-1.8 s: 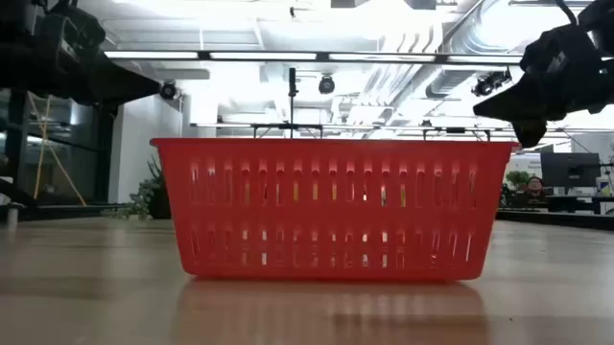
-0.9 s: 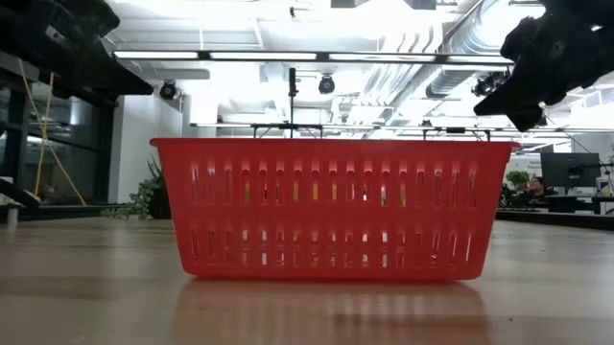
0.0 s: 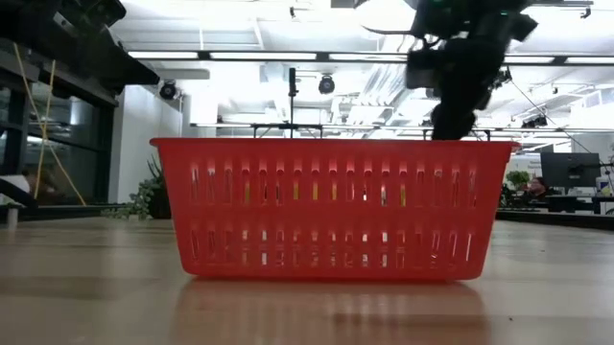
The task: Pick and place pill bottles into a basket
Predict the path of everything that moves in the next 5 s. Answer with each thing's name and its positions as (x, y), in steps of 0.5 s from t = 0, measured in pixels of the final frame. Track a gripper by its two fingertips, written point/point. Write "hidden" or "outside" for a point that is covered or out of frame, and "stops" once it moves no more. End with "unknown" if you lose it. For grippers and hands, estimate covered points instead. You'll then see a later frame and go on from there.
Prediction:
large amber pill bottle: (397, 204) (397, 204) (397, 204) (396, 207) (394, 210) (393, 211) (393, 211) (393, 211) (393, 211) (393, 211) (397, 184)
robot's left gripper: (157, 85)/(155, 82) (157, 84)/(155, 81) (157, 84)/(155, 81) (154, 90)/(152, 87) (154, 92)/(151, 89) stops
robot's right gripper: (430, 147)/(428, 162) (408, 150)/(404, 170) (402, 170)/(403, 183) (401, 168)/(405, 184) (396, 161)/(398, 171) (402, 191)/(398, 198) (380, 180)/(377, 186) (391, 194)/(383, 202) (401, 221)/(392, 226) (393, 219)/(390, 225) (404, 188)/(398, 196)

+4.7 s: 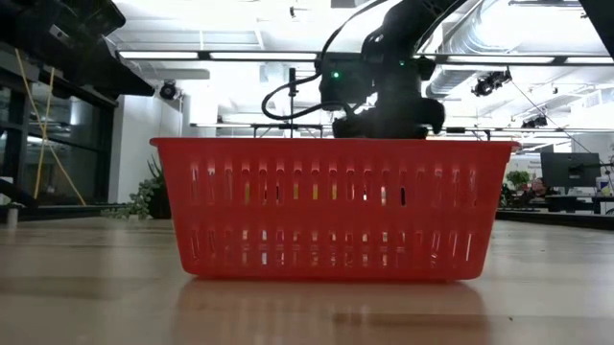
large amber pill bottle: (393, 211) (400, 165) (407, 120) (413, 75) (377, 77) (366, 92) (396, 55) (325, 84) (286, 223) stops
robot's left gripper: (152, 96)/(149, 93) (153, 96)/(150, 94) (153, 96)/(150, 94) (154, 95)/(151, 92) (153, 95)/(151, 93) (153, 97)/(150, 94) (151, 99)/(148, 97) (150, 100)/(148, 97) (157, 84)/(155, 81) (157, 74)/(154, 70) (155, 72)/(151, 67)
robot's right gripper: (402, 218)/(399, 224) (404, 153)/(398, 164) (421, 87)/(416, 109) (418, 65)/(417, 105) (396, 66)/(396, 105) (376, 82)/(392, 113) (401, 35)/(421, 77) (319, 56)/(349, 111) (289, 83)/(326, 135) (244, 109)/(283, 149) (257, 101)/(288, 136)

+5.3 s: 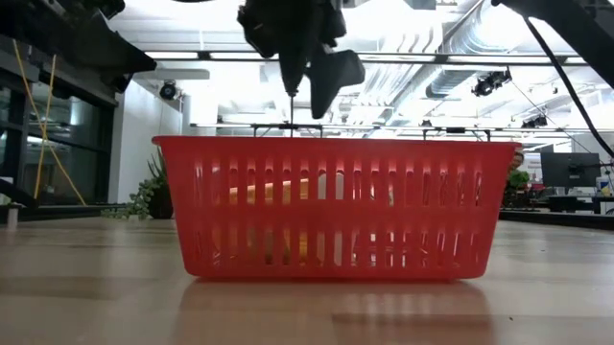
robot's right gripper: (291, 94)/(316, 119) (282, 117)/(302, 133) (285, 131)/(308, 145) (306, 166)/(329, 175) (294, 168)/(318, 176) (297, 189)/(321, 194) (298, 194)/(321, 199) (303, 194)/(318, 198) (315, 182)/(328, 187) (319, 101)/(335, 115) (366, 31)/(383, 61)

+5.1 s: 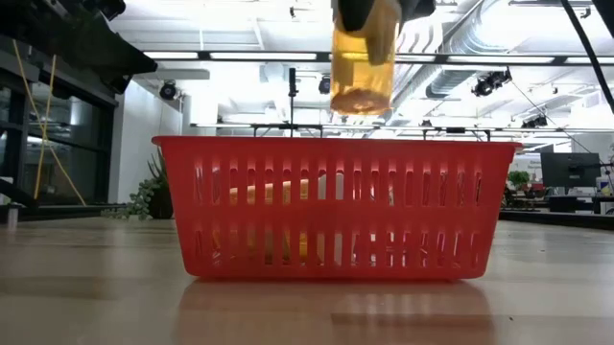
amber pill bottle: (365, 54) (382, 120) (368, 163) (373, 189) (374, 203) stops
robot's right gripper: (357, 39)/(376, 66) (373, 104)/(392, 122) (383, 149)/(400, 158) (359, 70)/(380, 97) (332, 103)/(351, 118) (327, 133)/(347, 141) (330, 141)/(346, 149) (327, 147)/(346, 151) (331, 164)/(352, 167) (330, 174)/(354, 176) (326, 175)/(352, 178)

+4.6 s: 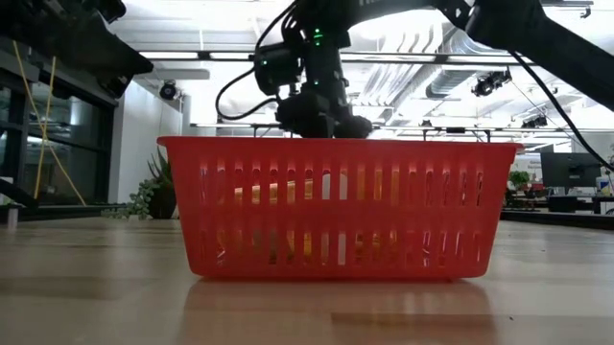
amber pill bottle: hidden hidden hidden hidden hidden hidden hidden (339, 86) (355, 110) (383, 149) (410, 188)
robot's right gripper: (330, 175)/(354, 176) (326, 175)/(352, 178) (338, 198)/(363, 199) (323, 200)/(348, 202) (325, 200)/(346, 202) (328, 200)/(342, 202) (327, 194)/(341, 197) (314, 121)/(333, 134) (358, 25)/(383, 63) outside/(406, 35) (350, 35)/(370, 59)

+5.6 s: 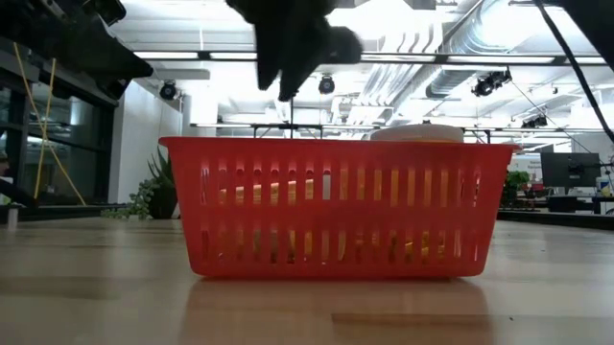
amber pill bottle: hidden hidden hidden hidden hidden hidden hidden hidden (245, 125) (254, 100) (267, 68)
robot's right gripper: (267, 90)/(282, 100) (235, 114)/(268, 130) (215, 149)/(255, 165) (196, 148)/(236, 167) (185, 164)/(228, 183) (187, 187)/(230, 203) (188, 194)/(226, 207) (197, 196)/(222, 205) (220, 147)/(244, 159) (229, 70)/(260, 97) (238, 64)/(273, 90)

